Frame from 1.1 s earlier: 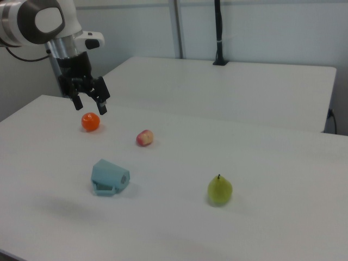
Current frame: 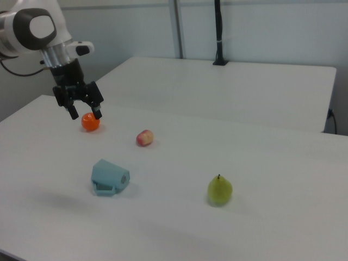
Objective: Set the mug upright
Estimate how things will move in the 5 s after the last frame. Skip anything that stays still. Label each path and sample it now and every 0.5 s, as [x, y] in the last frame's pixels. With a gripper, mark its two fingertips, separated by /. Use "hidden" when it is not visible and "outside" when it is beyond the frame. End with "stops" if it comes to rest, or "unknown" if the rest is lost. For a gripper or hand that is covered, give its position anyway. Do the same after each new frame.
light blue mug: [110, 177] [110, 177] [110, 178] [111, 178] [110, 176] [104, 165] [97, 153] [95, 151] stops
black robot gripper: [75, 119]/[98, 118] [78, 145]/[94, 137] [85, 158]/[99, 150] [94, 167]/[107, 161] [100, 172]/[112, 167] [101, 162]/[109, 159] [102, 152]/[106, 151] [101, 152]/[105, 151] [97, 144]/[107, 144] [90, 123]/[113, 124] [88, 108]/[113, 112]

